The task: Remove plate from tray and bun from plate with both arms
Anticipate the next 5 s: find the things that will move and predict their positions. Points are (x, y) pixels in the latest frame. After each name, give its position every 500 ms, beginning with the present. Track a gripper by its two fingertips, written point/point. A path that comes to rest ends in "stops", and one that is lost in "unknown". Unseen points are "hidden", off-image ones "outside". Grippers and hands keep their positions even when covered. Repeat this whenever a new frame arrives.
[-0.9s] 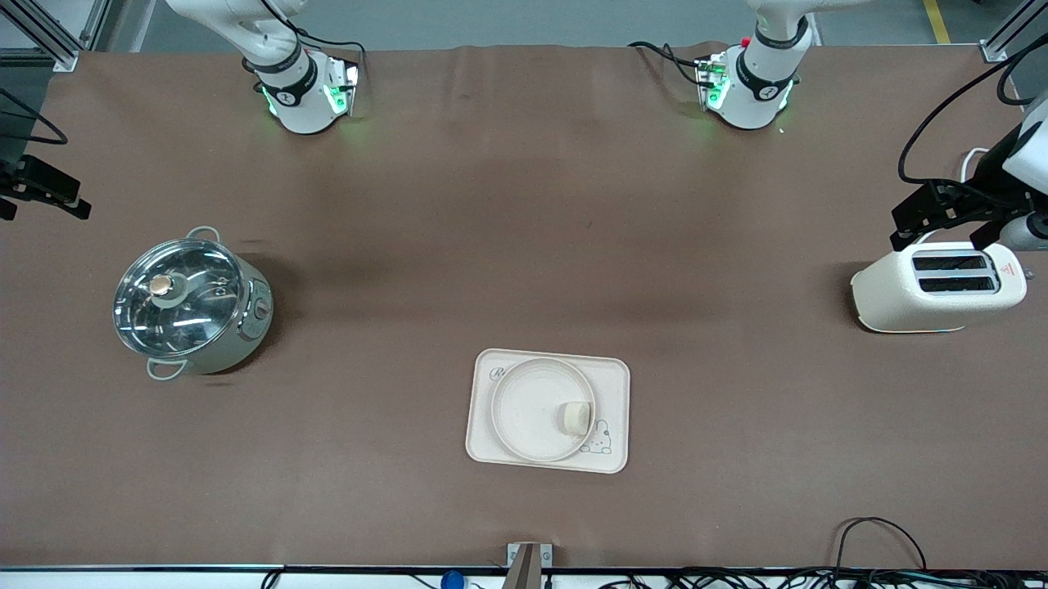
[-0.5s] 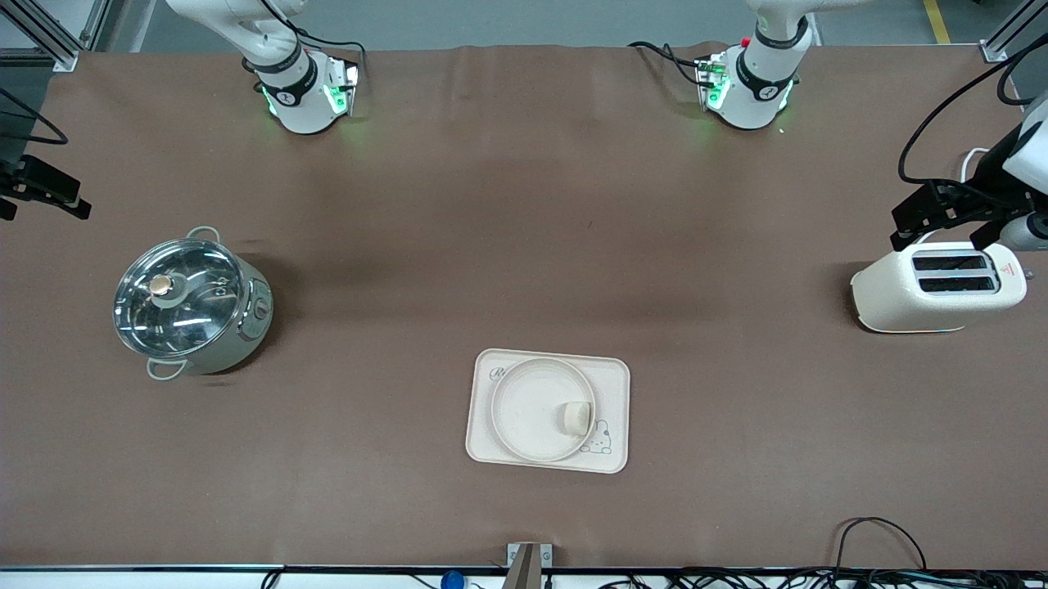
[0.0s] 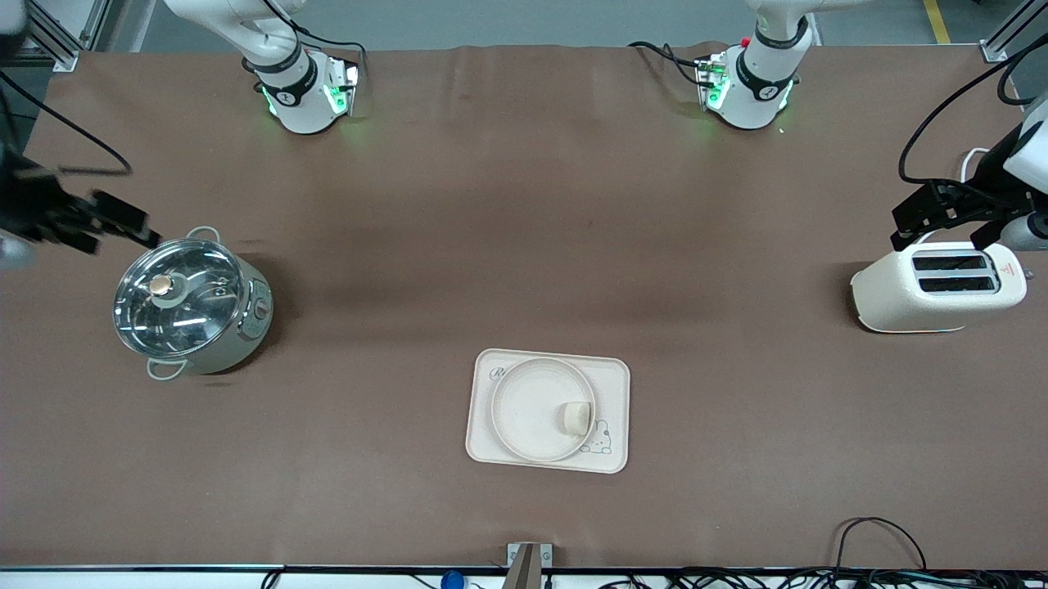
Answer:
round white plate: (544, 409) (544, 409) (544, 409) (544, 409) (540, 416) (548, 365) (556, 315) (556, 299) stops
small white bun: (576, 419) (576, 419) (576, 419) (576, 419) (573, 420) (578, 372) (583, 324) (583, 308) stops
robot's left gripper: (898, 245)/(971, 244) (898, 245)/(972, 244) (898, 245)/(971, 244) (896, 242)/(969, 241) (917, 238)/(989, 234) (909, 238)/(981, 234) (908, 237)/(980, 234) (895, 230)/(967, 228) (860, 221)/(929, 222) (662, 248)/(719, 257) (585, 304)/(632, 313)
robot's right gripper: (104, 252)/(161, 248) (324, 341)/(370, 345) (444, 373)/(486, 382) (475, 394)/(509, 402) (494, 406)/(497, 407) (502, 397)/(504, 397) (513, 315)/(515, 315) (508, 297)/(512, 297) (492, 296)/(526, 292) (393, 291)/(437, 285) (190, 264)/(248, 260)

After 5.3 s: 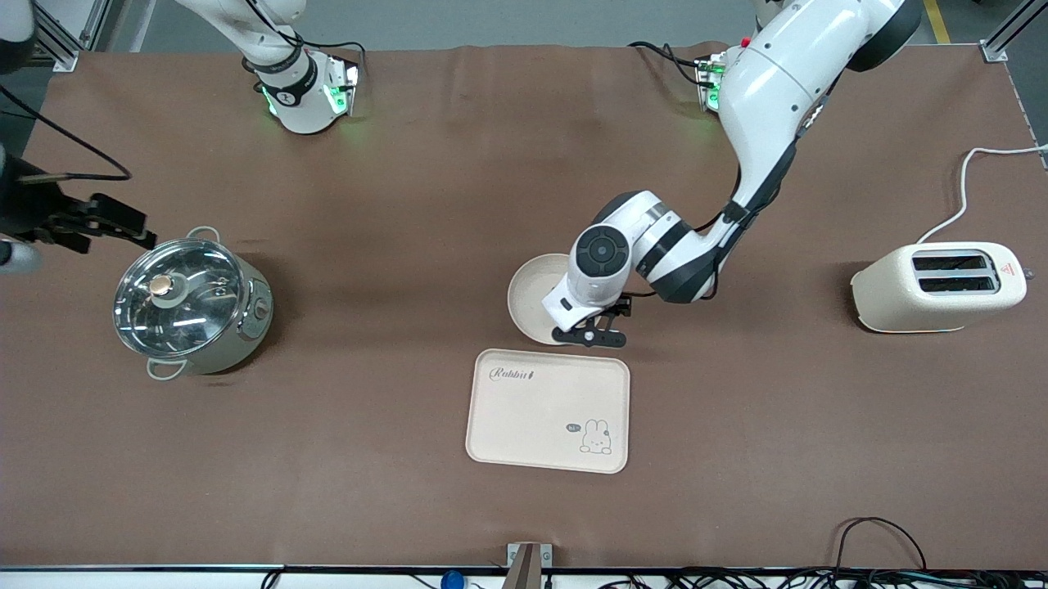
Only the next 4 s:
robot's left gripper: (566, 309)/(610, 314) (552, 303)/(593, 306) (564, 307)/(584, 307) (591, 317)/(596, 317) (703, 347)/(706, 348) (712, 352)/(738, 360) (778, 332)/(842, 346) (858, 241)/(934, 248) (867, 214)/(944, 218)
robot's right gripper: (95, 248)/(156, 244) (50, 218)/(117, 217) (22, 203)/(93, 204) (34, 196)/(103, 197) (34, 196)/(103, 198) (38, 195)/(107, 197) (52, 198)/(121, 197) stops

